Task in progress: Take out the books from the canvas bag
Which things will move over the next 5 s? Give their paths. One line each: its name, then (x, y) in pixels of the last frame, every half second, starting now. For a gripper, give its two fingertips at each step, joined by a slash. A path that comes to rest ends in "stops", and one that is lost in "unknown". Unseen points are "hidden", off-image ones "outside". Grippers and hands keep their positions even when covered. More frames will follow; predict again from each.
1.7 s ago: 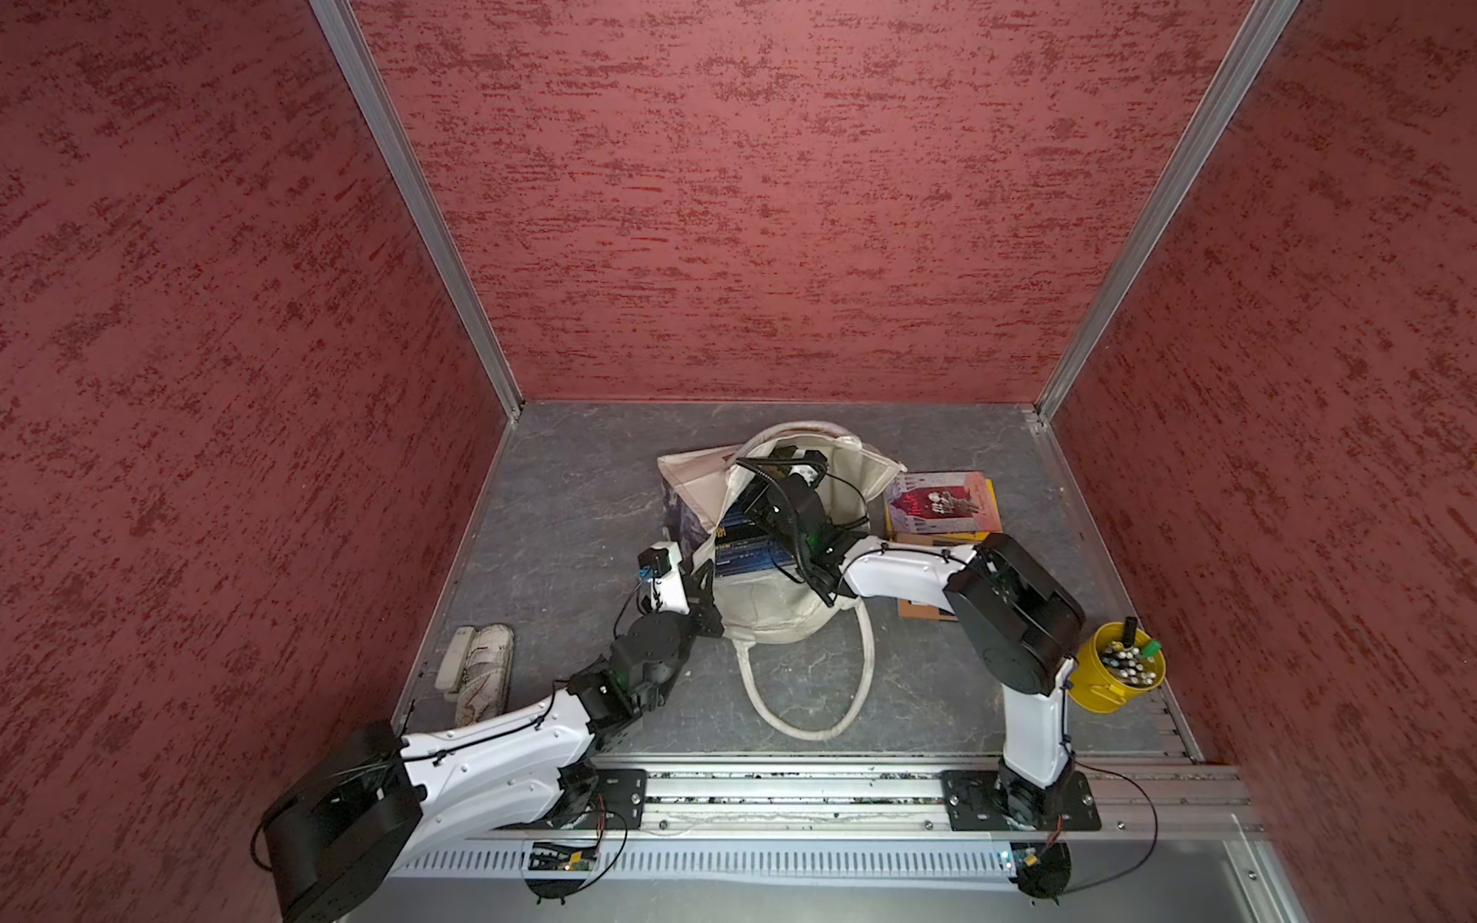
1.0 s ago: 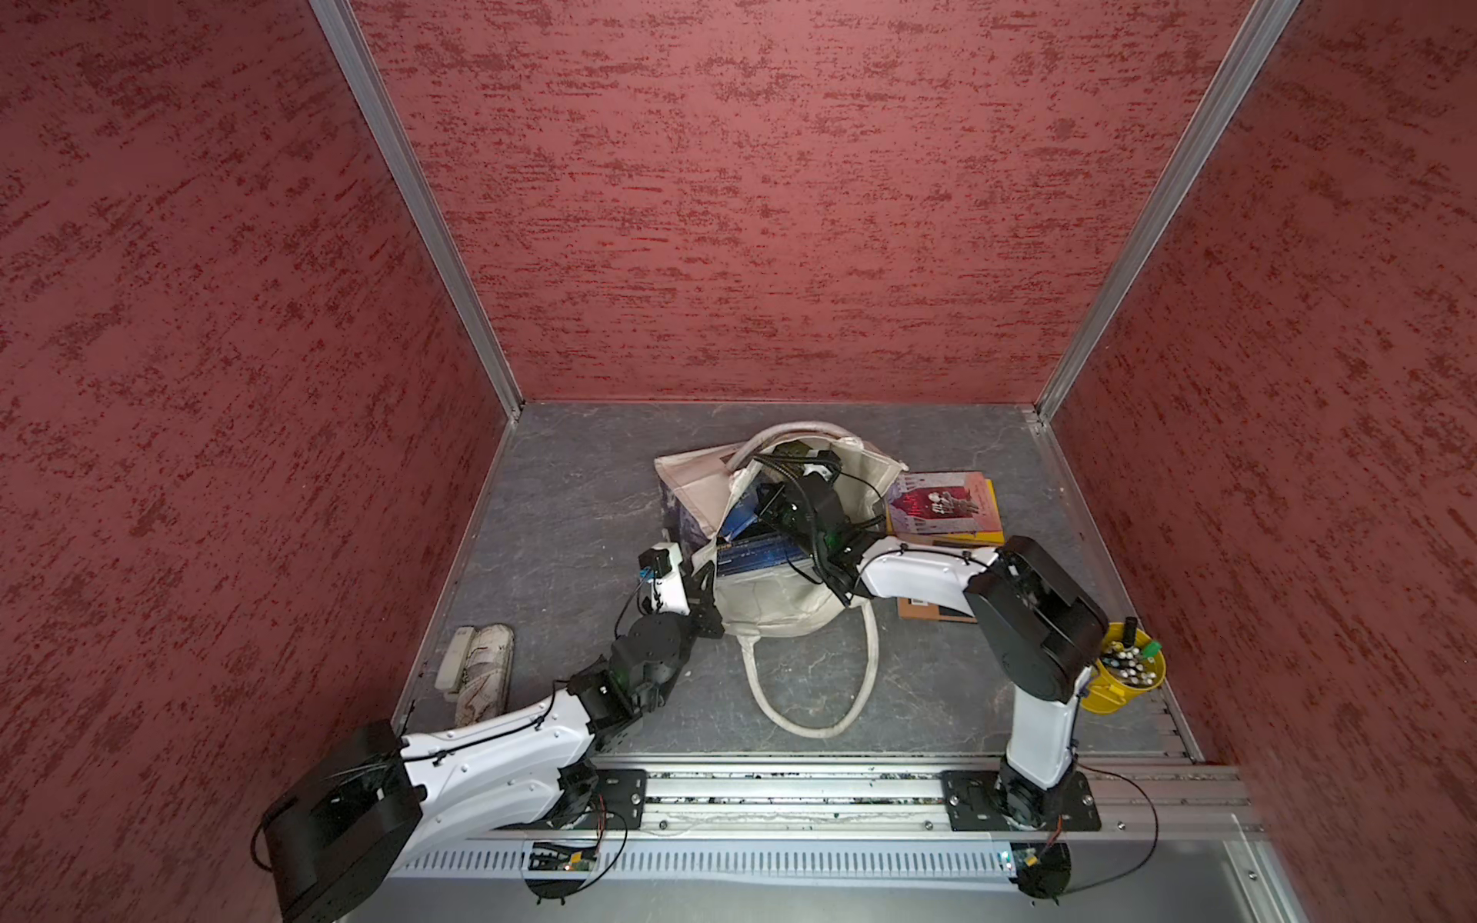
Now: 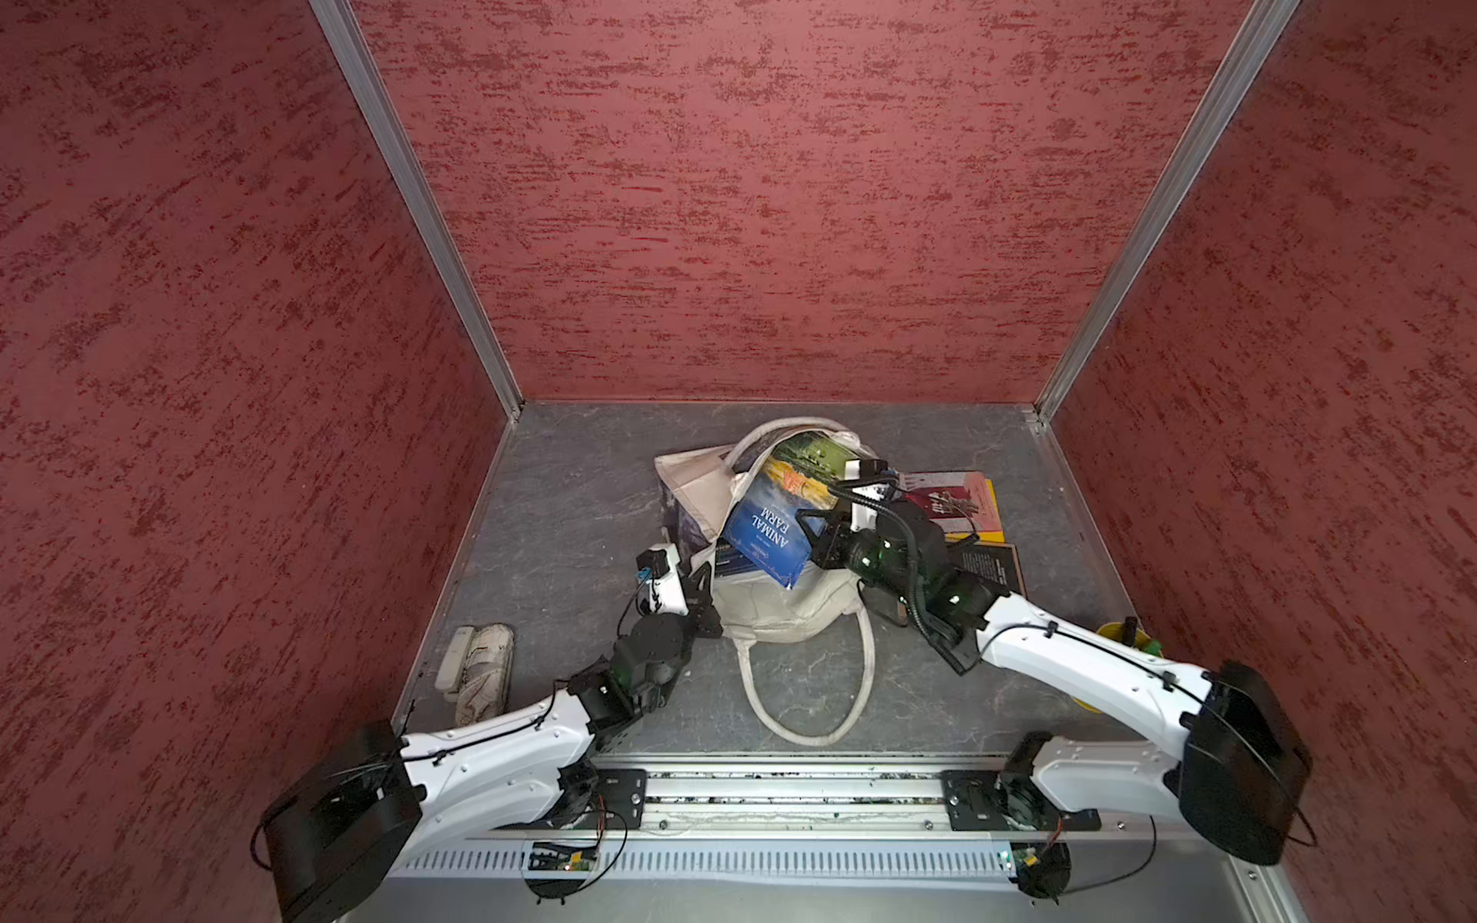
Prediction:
blue and green Animal Farm book: (789, 508) (834, 486) (878, 465) (923, 445) (968, 435) (977, 448) (977, 462) (979, 468) (959, 478) (949, 489) (945, 494)
robot's right gripper: (798, 513)/(801, 513) (812, 524)/(815, 524) (867, 492)/(869, 491) (918, 473)/(921, 474) (964, 455)/(967, 458) (971, 462)/(974, 464) (979, 484)/(981, 487) (963, 476)/(965, 479) (942, 479)/(943, 482) (947, 494)/(948, 497) (949, 481)/(956, 513)

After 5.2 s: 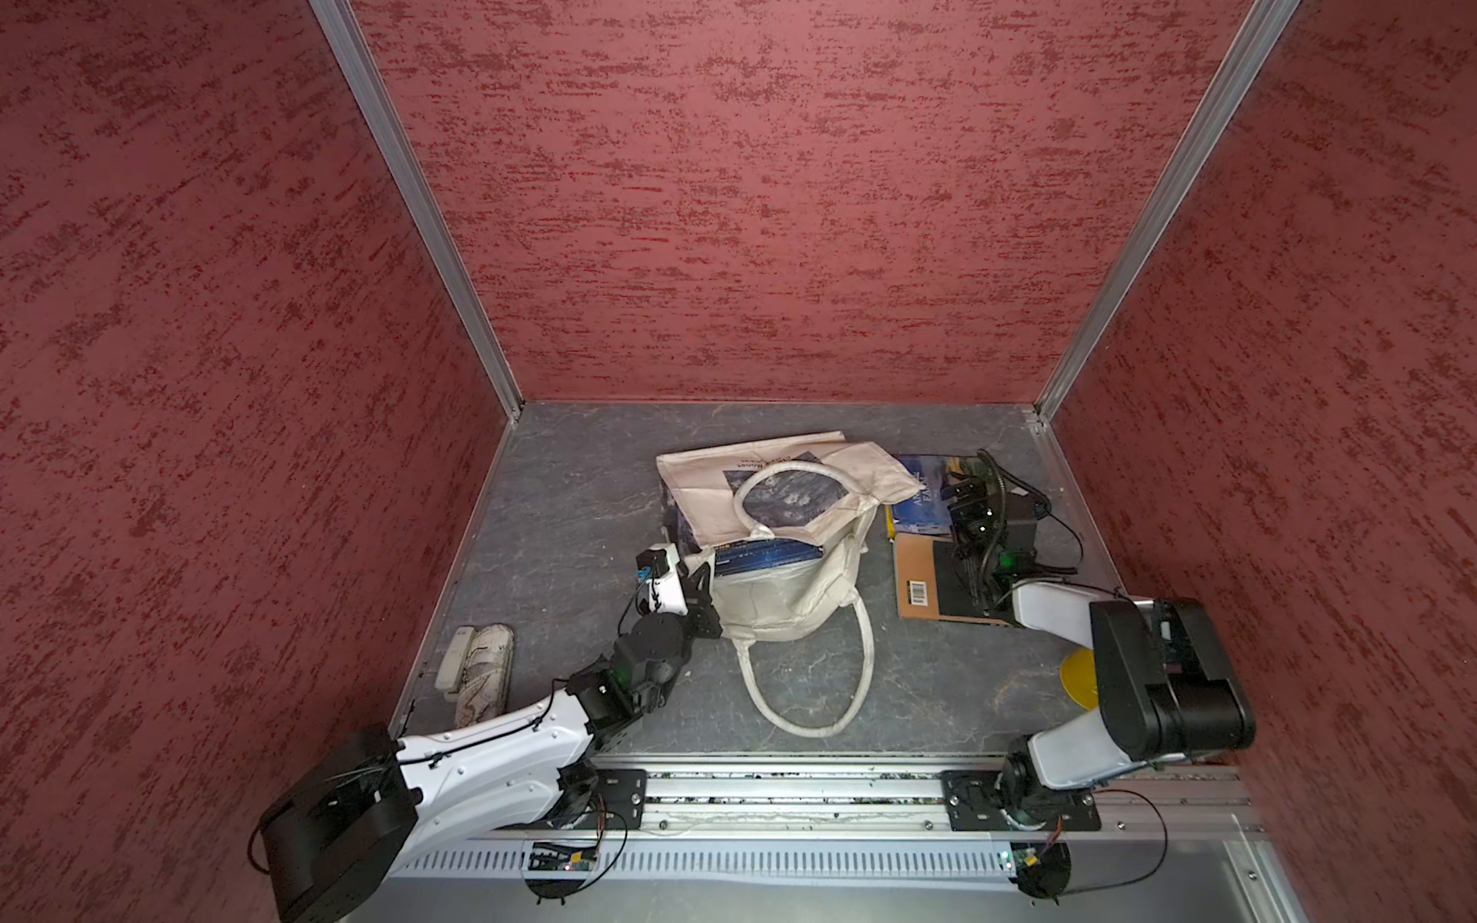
robot's right gripper: (949, 473)/(958, 515) (906, 481)/(928, 515) (837, 537)/(870, 549) (767, 592)/(798, 591) (762, 605)/(783, 606) (762, 606)/(774, 609) (752, 601)/(766, 605) (740, 548)/(755, 553) (749, 526)/(764, 539) (751, 515)/(763, 534) (756, 504)/(767, 533)

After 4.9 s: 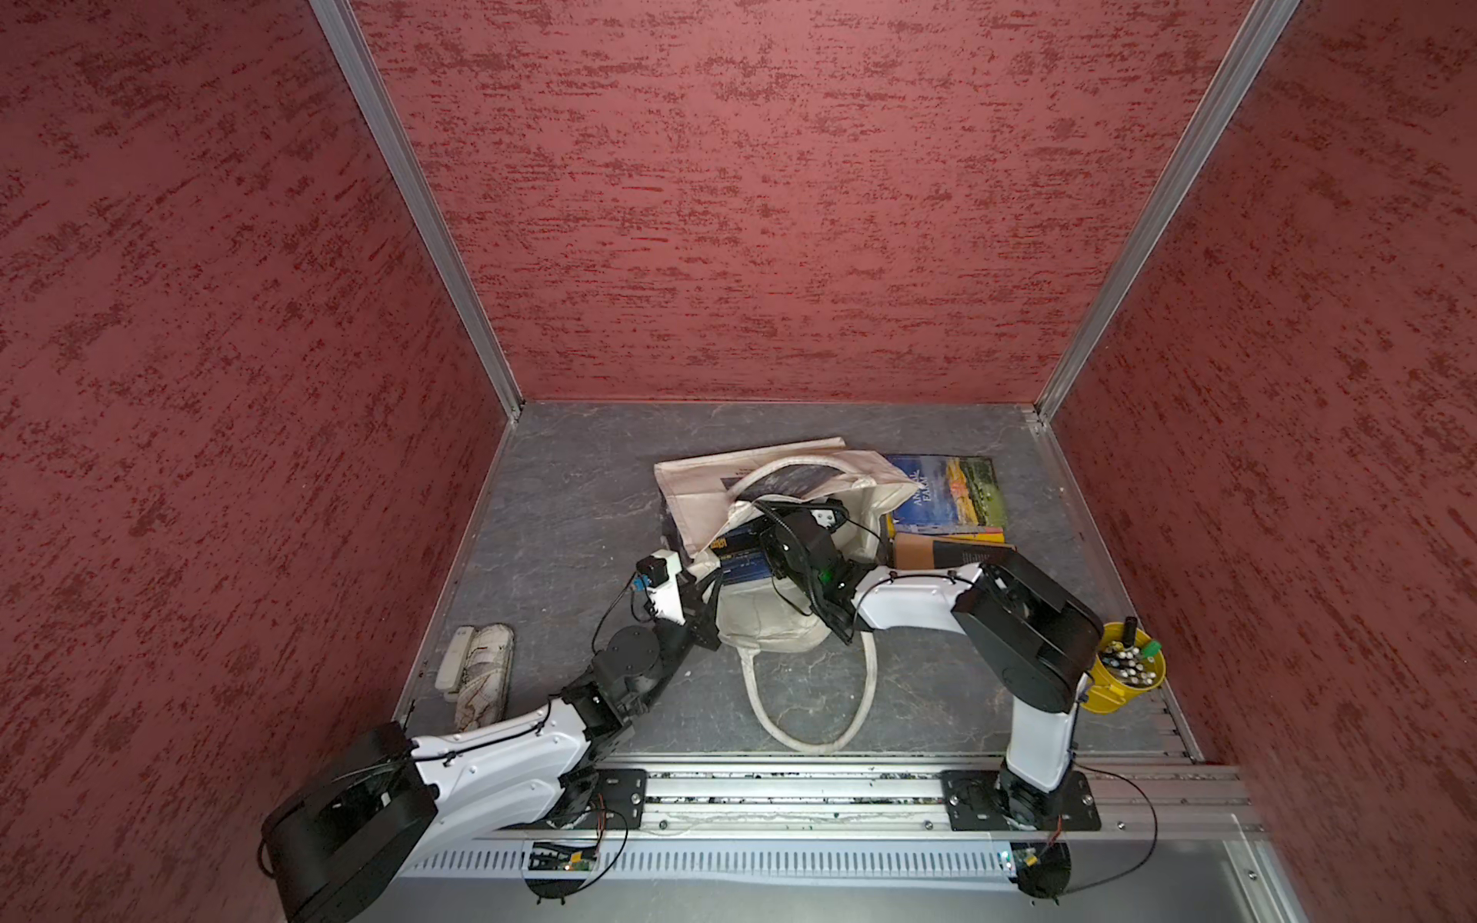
robot's right gripper: (754, 504)/(765, 531) (755, 495)/(767, 522) (752, 482)/(768, 502) (743, 481)/(760, 494) (763, 486)/(781, 502) (770, 502)/(785, 514) (765, 495)/(777, 504) (746, 496)/(759, 506) (734, 513)/(740, 518) (760, 520)/(764, 523) (754, 523)/(764, 531)

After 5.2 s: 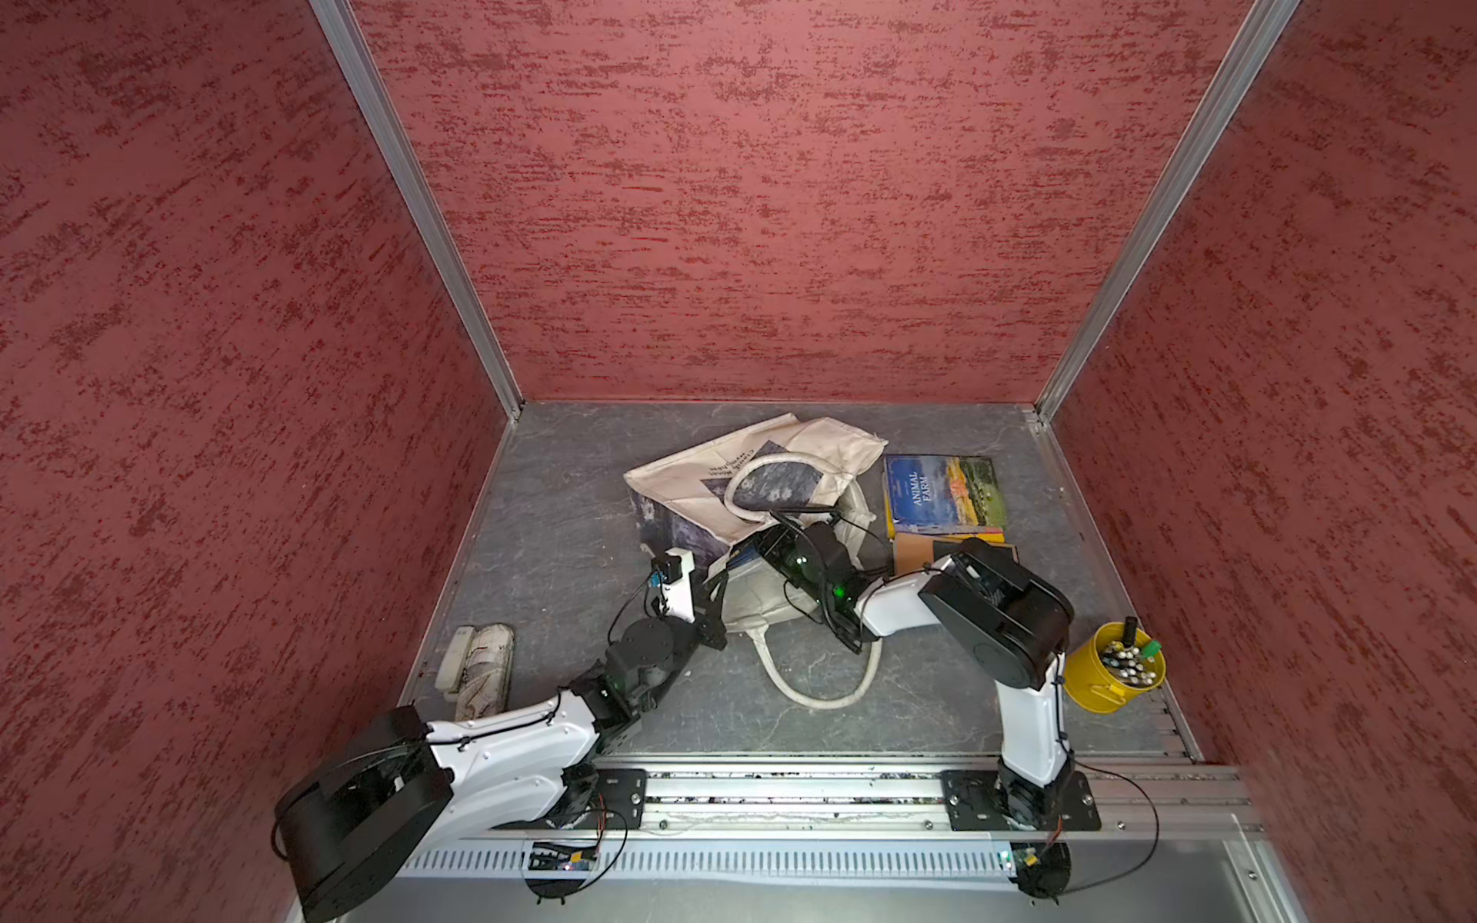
black book with yellow title: (748, 519) (748, 521) (773, 542) (778, 549) (780, 558) (791, 557) (801, 555) (815, 531) (876, 489) (988, 489) (977, 523)
robot's right gripper: (753, 518)/(762, 527) (762, 521)/(765, 524) (794, 536)/(798, 538) (801, 545)/(805, 547) (796, 555)/(801, 556) (796, 563)/(801, 563) (812, 564)/(816, 564) (834, 537)/(838, 536) (906, 494)/(909, 494) (1002, 526)/(1004, 530) (981, 562)/(985, 566)

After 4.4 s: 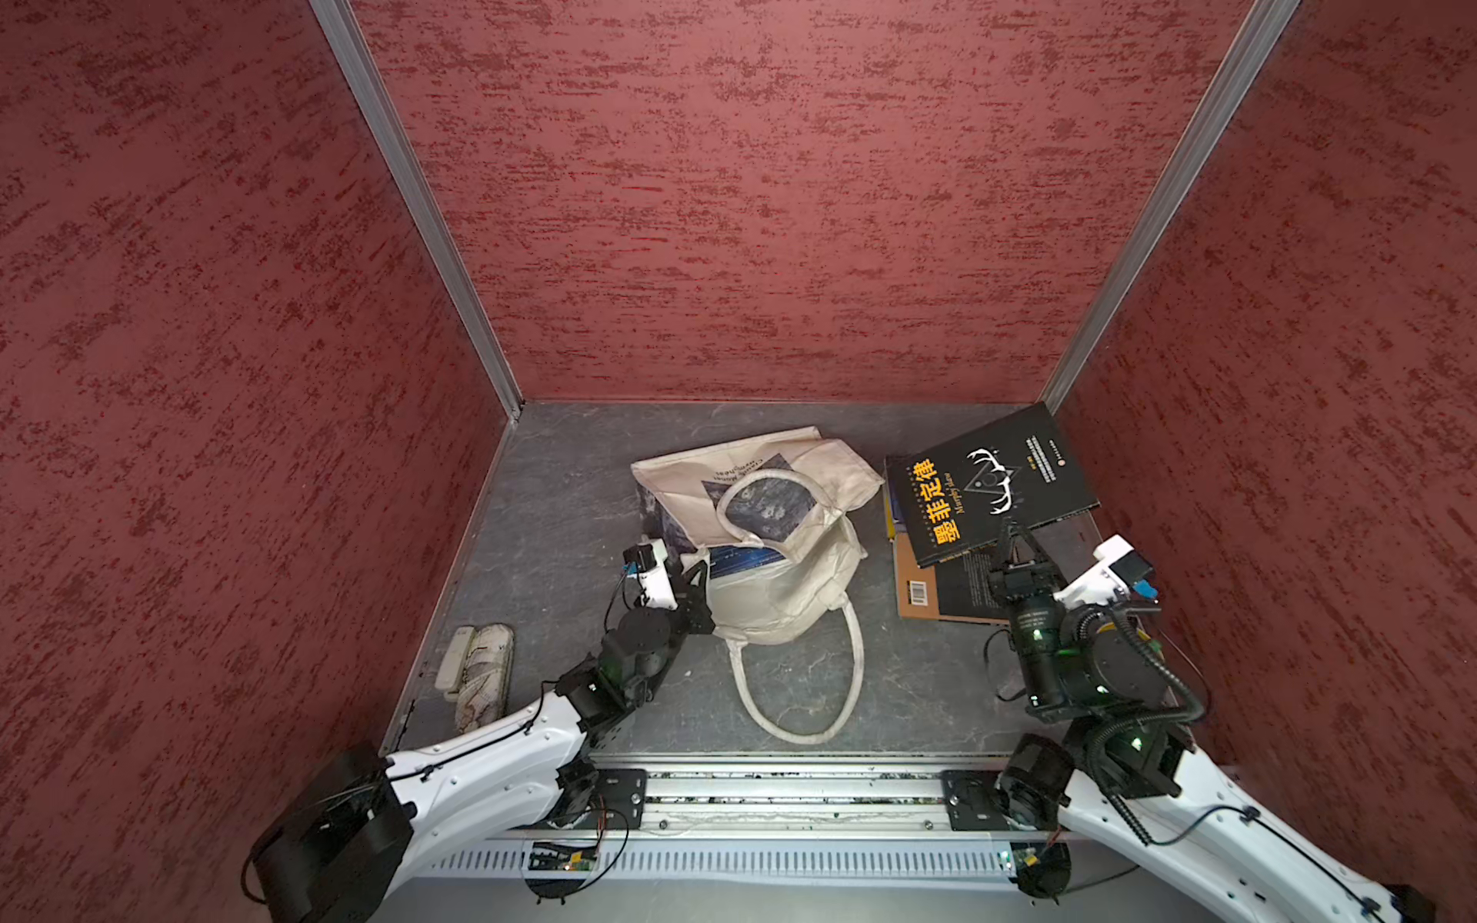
black book with yellow title: (990, 485) (978, 518) (966, 552) (960, 573) stops
robot's right gripper: (1001, 520)/(1004, 523) (982, 561)/(986, 565) (975, 571)/(978, 575) (972, 599)/(973, 604) (972, 602)/(972, 614) (972, 572)/(973, 618) (972, 576)/(977, 627) (879, 545)/(904, 573) (788, 572)/(818, 571) (746, 591)/(771, 587) (743, 605)/(764, 601)

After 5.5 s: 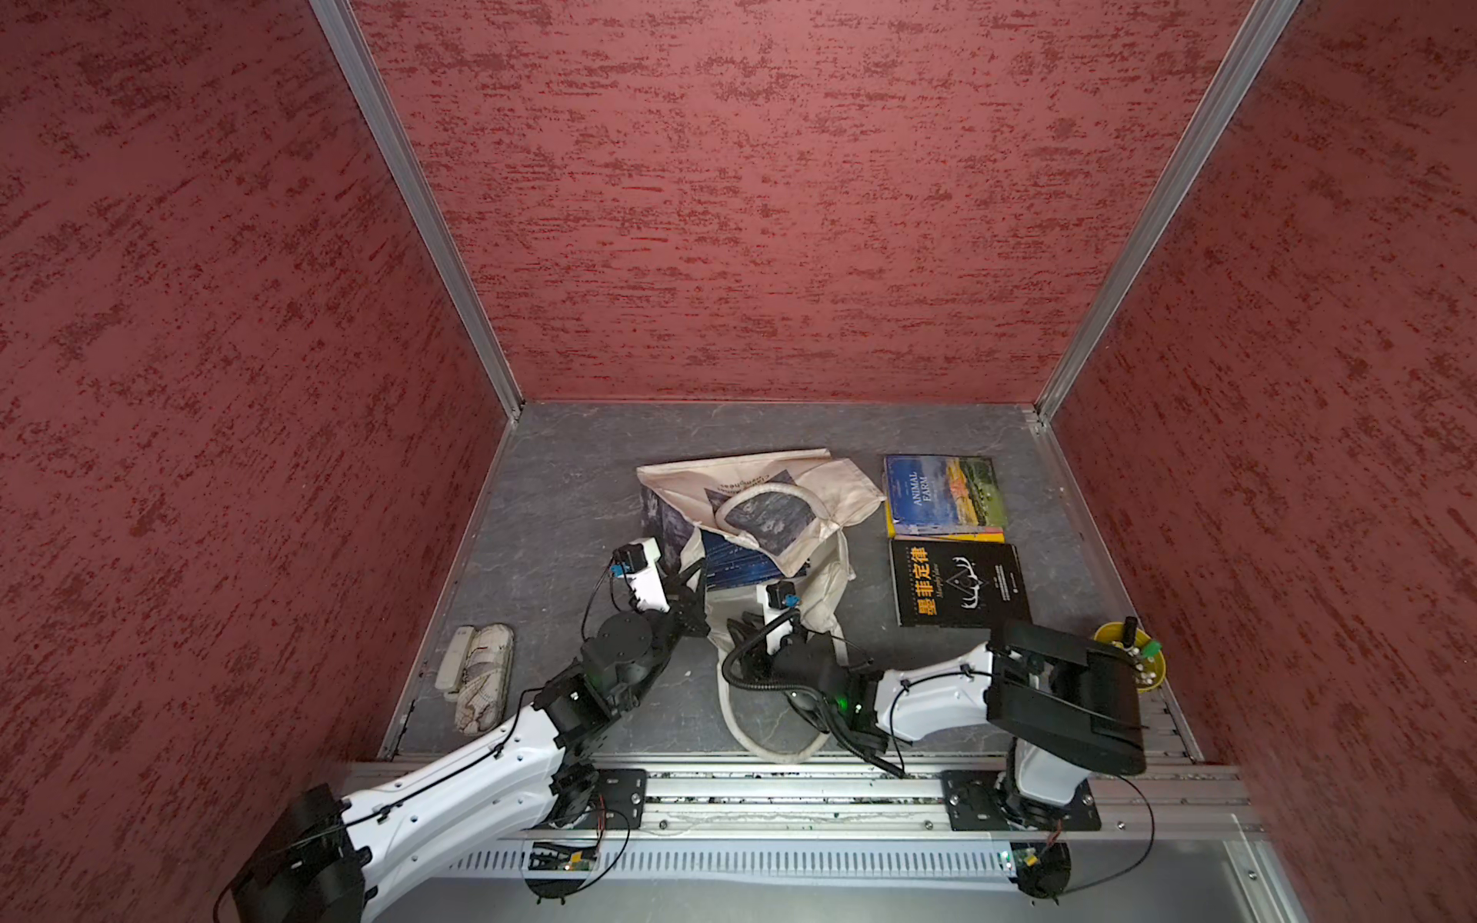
robot's right gripper: (730, 622)/(744, 617) (717, 616)/(736, 609) (725, 589)/(756, 583) (734, 537)/(766, 540) (732, 538)/(757, 551) (740, 538)/(755, 550) (745, 526)/(757, 537) (738, 496)/(748, 505) (735, 499)/(747, 512) (734, 495)/(736, 497) (751, 498)/(755, 500)

